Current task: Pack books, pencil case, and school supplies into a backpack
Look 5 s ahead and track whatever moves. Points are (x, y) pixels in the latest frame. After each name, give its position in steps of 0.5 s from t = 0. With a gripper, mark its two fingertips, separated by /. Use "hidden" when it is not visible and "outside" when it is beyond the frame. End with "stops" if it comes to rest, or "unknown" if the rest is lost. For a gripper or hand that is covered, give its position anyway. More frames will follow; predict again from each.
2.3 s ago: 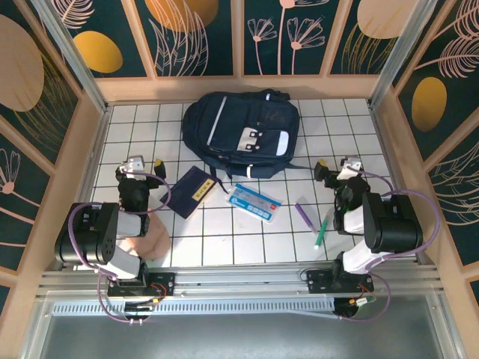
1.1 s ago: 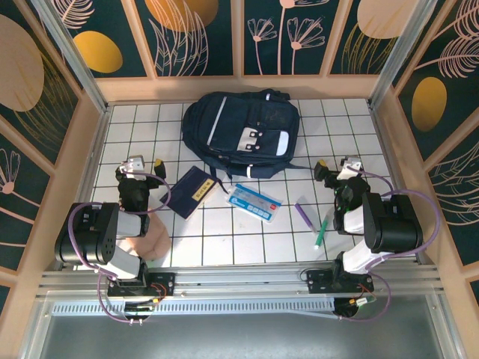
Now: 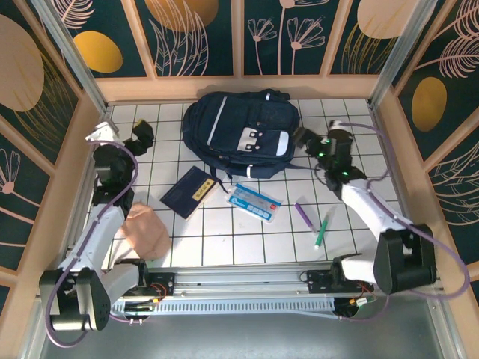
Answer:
navy backpack: (241, 134) (241, 134) (243, 133) (252, 131) (262, 134) (281, 144) (290, 154) (295, 160) (283, 154) (257, 149) (235, 159)
robot's left gripper: (117, 129)/(147, 126) (171, 156)/(194, 161) (178, 136)/(200, 140) (182, 132)/(203, 132) (208, 140)/(212, 141) (239, 155)/(239, 155) (246, 169)/(246, 169) (245, 168)/(246, 168) (238, 157)/(238, 157) (225, 184)/(240, 192) (207, 164)/(225, 183)
robot's right gripper: (301, 131)/(323, 140) (269, 165)/(290, 174) (257, 171)/(267, 181) (296, 158)/(297, 159) (297, 133)/(311, 141) (263, 146)/(280, 155) (263, 156)/(277, 155) (262, 170)/(273, 166) (265, 152)/(265, 152) (255, 157)/(255, 157) (249, 157)/(249, 157)

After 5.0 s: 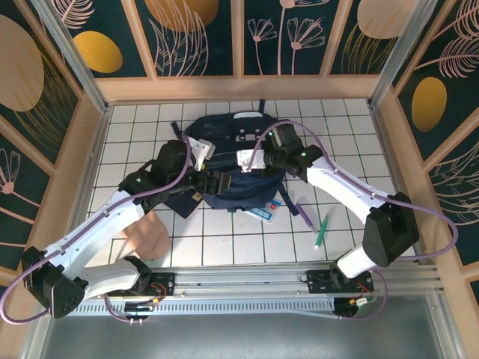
navy backpack: (235, 159) (240, 158) (245, 156) (242, 153) (239, 151) (238, 150) (237, 149) (237, 149) (236, 148) (233, 146) (233, 144)
robot's left gripper: (207, 164)/(226, 183) (222, 160)/(222, 175) (228, 155)/(228, 155) (220, 144)/(220, 144) (217, 133)/(217, 133) (218, 126)/(218, 127) (218, 124)/(218, 125) (215, 122)/(215, 122) (212, 138)/(212, 138) (208, 136)/(209, 136) (219, 141)/(219, 141)
robot's right gripper: (249, 157)/(249, 157) (251, 162)/(251, 162) (257, 155)/(260, 142) (312, 156)/(322, 151) (296, 158)/(304, 153) (286, 158)/(291, 156) (285, 150)/(286, 147) (290, 153)/(290, 153) (280, 159)/(280, 159) (257, 167)/(257, 167) (236, 166)/(236, 166)

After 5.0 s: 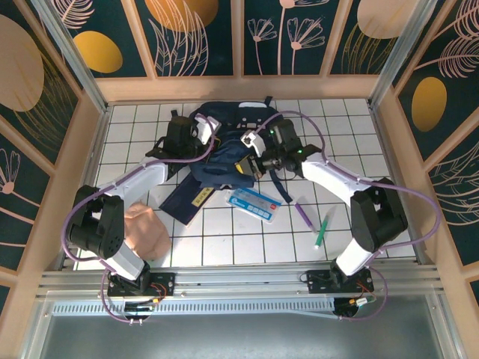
robot's left gripper: (219, 141)/(219, 141) (218, 140)/(224, 145) (206, 185)/(215, 185) (219, 185)/(226, 184) (214, 187)/(221, 188) (228, 191)/(238, 193) (232, 192)/(233, 192) (217, 182)/(217, 182) (235, 190)/(246, 193) (232, 185)/(233, 186) (232, 182)/(242, 185)
robot's right gripper: (237, 166)/(237, 165) (235, 172)/(235, 172) (239, 172)/(239, 172) (226, 181)/(228, 181) (236, 177)/(244, 177) (246, 177)/(255, 185) (248, 178)/(248, 178) (256, 173)/(256, 173) (252, 171)/(252, 171) (252, 166)/(252, 166) (254, 165)/(254, 165)

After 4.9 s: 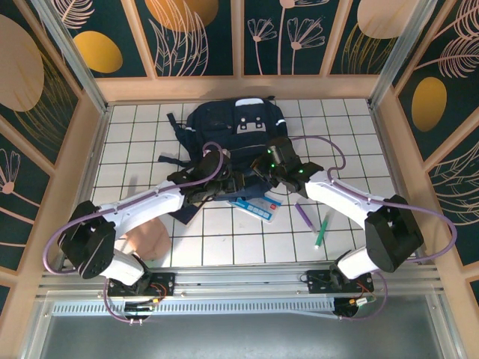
navy backpack: (234, 147) (234, 147) (234, 147) (232, 151) (234, 152) (237, 151) (240, 151) (239, 153) (237, 156) (238, 154) (234, 150)
robot's left gripper: (231, 181)/(241, 184) (237, 188)/(247, 188) (232, 185)/(232, 185) (208, 183)/(208, 183) (218, 189)/(218, 189) (237, 187)/(237, 187) (204, 173)/(204, 173) (184, 153)/(195, 162) (220, 152)/(227, 181) (227, 145)/(227, 146) (224, 126)/(224, 127)
robot's right gripper: (254, 165)/(254, 165) (252, 165)/(252, 165) (254, 164)/(254, 164) (261, 159)/(261, 159) (254, 162)/(261, 168) (254, 167)/(254, 167) (258, 141)/(259, 141) (256, 143)/(257, 143) (247, 145)/(248, 145) (246, 139)/(247, 139) (251, 173)/(261, 173)

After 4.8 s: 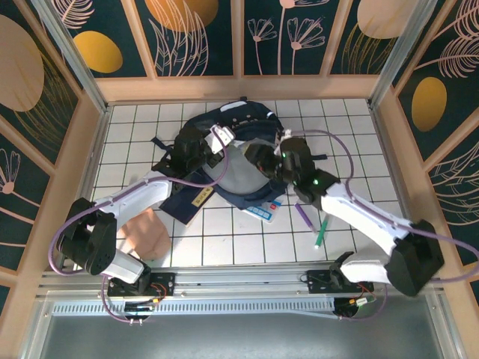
navy backpack: (236, 153) (232, 145) (229, 146) (226, 146) (224, 146) (222, 144) (219, 139) stops
dark blue book with yellow label: (188, 198) (188, 198) (188, 198) (188, 198) (188, 197) (192, 197) (216, 227) stops
robot's left gripper: (225, 138)/(225, 138) (214, 108)/(215, 109) (212, 110)/(213, 110) (214, 112)/(214, 113) (213, 117)/(214, 117) (201, 124)/(202, 125) (197, 114)/(202, 118) (180, 159)/(201, 168) (189, 231)/(204, 230) (195, 238)/(208, 236) (196, 238)/(209, 236)
robot's right gripper: (245, 150)/(253, 155) (245, 191)/(258, 190) (207, 201)/(217, 212) (192, 206)/(200, 215) (191, 208)/(193, 210) (206, 207)/(206, 207) (232, 230)/(232, 230) (234, 233)/(241, 232) (232, 232)/(242, 230) (231, 229)/(235, 228) (232, 229)/(232, 229)

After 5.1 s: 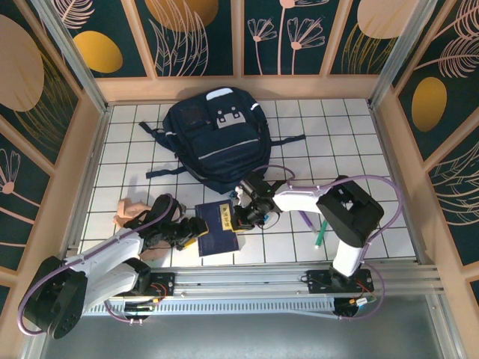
navy backpack: (219, 138) (219, 138) (219, 138) (219, 138) (219, 138) (219, 138) (219, 138) (219, 137) (219, 137) (223, 140) (227, 145)
dark blue book with yellow label: (217, 228) (219, 224) (219, 221) (230, 191) (237, 182) (263, 163) (304, 143) (308, 149) (299, 155) (276, 151) (250, 144)
robot's left gripper: (197, 238)/(209, 235) (209, 233)/(215, 231) (216, 228)/(217, 228) (225, 201)/(225, 202) (229, 195)/(228, 196) (219, 162)/(230, 184) (230, 149)/(237, 169) (235, 157)/(237, 167) (237, 155)/(237, 155) (235, 112)/(235, 112) (235, 107)/(235, 107)
robot's right gripper: (232, 229)/(232, 229) (234, 227)/(234, 227) (228, 227)/(233, 227) (237, 198)/(243, 196) (246, 191)/(244, 188) (263, 162)/(264, 162) (313, 147)/(314, 147) (313, 153)/(314, 154) (309, 157)/(310, 157) (266, 169)/(267, 170) (242, 163)/(242, 164)

